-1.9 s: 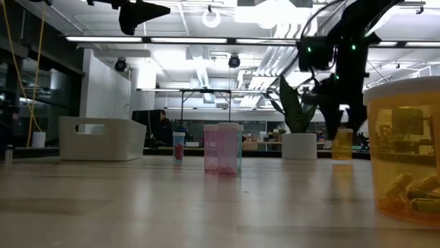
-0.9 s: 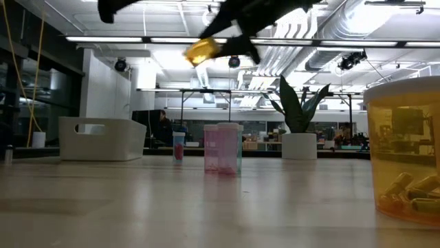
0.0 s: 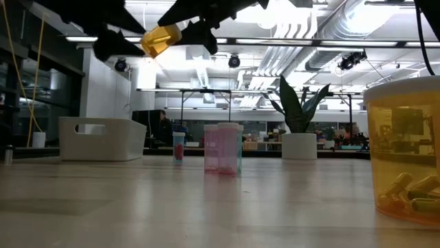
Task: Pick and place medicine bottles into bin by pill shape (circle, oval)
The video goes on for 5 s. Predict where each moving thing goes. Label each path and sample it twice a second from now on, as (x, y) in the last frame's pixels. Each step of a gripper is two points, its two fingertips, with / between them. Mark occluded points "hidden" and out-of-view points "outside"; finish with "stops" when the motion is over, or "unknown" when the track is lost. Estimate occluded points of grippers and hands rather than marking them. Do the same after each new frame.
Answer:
small amber pill bottle: (161, 39) (160, 38) (159, 36) (148, 43) (130, 57) (112, 70) (100, 108) (93, 131) hidden hidden hidden
robot's left gripper: (145, 55)/(147, 37) (163, 53)/(163, 32) (164, 50)/(162, 33) (163, 48)/(162, 36) (158, 52)/(158, 42) (109, 81)/(117, 77) (91, 121)/(102, 118) (88, 122)/(106, 118) (148, 5)/outside outside outside
robot's right gripper: (162, 27)/(168, 42) (163, 26)/(169, 42) (160, 19)/(165, 36) (160, 19)/(165, 36) (176, 12)/(183, 35) (208, 27)/(215, 42) (208, 29)/(215, 44) (209, 29)/(216, 45) (245, 18)/(247, 36) (259, 6)/(258, 28) outside/(283, 16)

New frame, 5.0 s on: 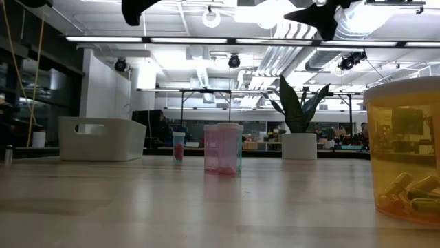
robot's left gripper: outside outside outside outside outside stops
robot's right gripper: outside/(283, 16) outside/(281, 15) outside/(281, 15) (305, 3)/(294, 33) outside/(378, 70) outside/(413, 120) outside/(405, 134) outside/(415, 132) outside/(437, 131) outside/(439, 125) outside/(438, 111)

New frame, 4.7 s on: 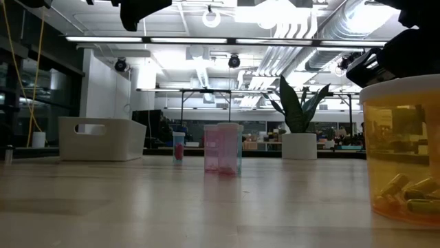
robot's right gripper: outside/(436, 123) outside/(426, 76) outside outside outside outside outside outside (397, 46)/(378, 62) (267, 3)/(268, 19) outside/(262, 9)

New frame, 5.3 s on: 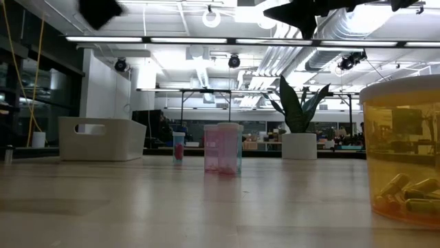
amber pill bottle with white cap: hidden hidden hidden hidden hidden hidden (102, 119) (102, 130) (100, 140) stops
robot's left gripper: (127, 16)/outside outside outside outside outside (99, 51)/(100, 49) (99, 111)/(103, 111) (100, 117)/(104, 119) (113, 98)/(120, 96) (160, 29)/(165, 8) (168, 59)/(177, 47)
robot's right gripper: outside/(262, 14) (264, 3)/(263, 20) (265, 11)/(265, 27) (265, 12)/(265, 28) (267, 18)/(267, 33) (267, 20)/(267, 34) (267, 23)/(268, 37) (267, 23)/(268, 37) (266, 22)/(267, 36) (265, 16)/(266, 30) (265, 16)/(266, 30)

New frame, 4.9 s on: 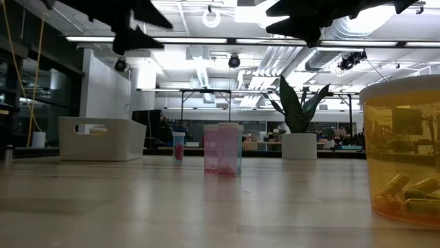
blue bottle with red pills: (179, 147) (179, 147) (179, 147) (175, 130) (171, 113) (125, 92) (101, 124) (104, 129) hidden hidden hidden
robot's left gripper: (164, 46)/(172, 30) (182, 108)/(188, 109) (179, 132)/(185, 132) (180, 132)/(183, 132) (181, 118)/(183, 118) (126, 79)/(128, 78) (103, 115)/(107, 115) (105, 112)/(110, 112) (105, 105)/(115, 105) (161, 9)/outside (165, 16)/outside

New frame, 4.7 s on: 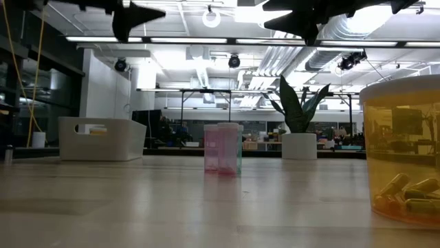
green pill bottle: (233, 149) (233, 149) (233, 149) (233, 149) (233, 149) (233, 149) (233, 149) (262, 144) (300, 118) (290, 75) (335, 42)
robot's left gripper: (166, 12)/outside (165, 15)/outside (165, 15)/outside (165, 15)/outside (165, 15)/outside (165, 15)/outside (165, 15)/outside (164, 16)/outside (164, 18)/outside stops
robot's right gripper: (262, 10)/(263, 25) (262, 10)/(263, 25) (263, 38)/(257, 54) (245, 104)/(234, 108) (244, 124)/(232, 126) (239, 133)/(228, 133) (237, 133)/(229, 133) (253, 128)/(246, 128) (335, 123)/(326, 126) (289, 44)/(288, 51) (296, 19)/(293, 28)

